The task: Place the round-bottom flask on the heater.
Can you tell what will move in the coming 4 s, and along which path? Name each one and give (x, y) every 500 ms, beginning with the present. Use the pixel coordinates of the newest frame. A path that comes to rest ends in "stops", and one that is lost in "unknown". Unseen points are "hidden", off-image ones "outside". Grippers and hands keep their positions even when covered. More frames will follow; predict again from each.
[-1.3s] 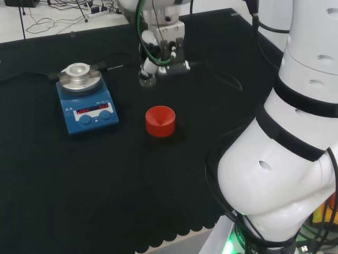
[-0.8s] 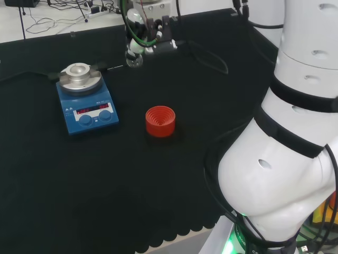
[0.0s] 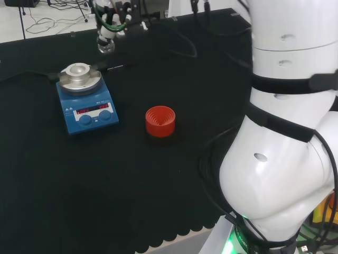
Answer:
round-bottom glass flask: (107, 40) (89, 48) (80, 53) (79, 56) (80, 58) (78, 59) (77, 61) stops
robot's hand: (105, 38) (85, 47) (78, 52) (77, 54) (78, 56) (77, 57) (75, 59) (76, 61) (68, 53)

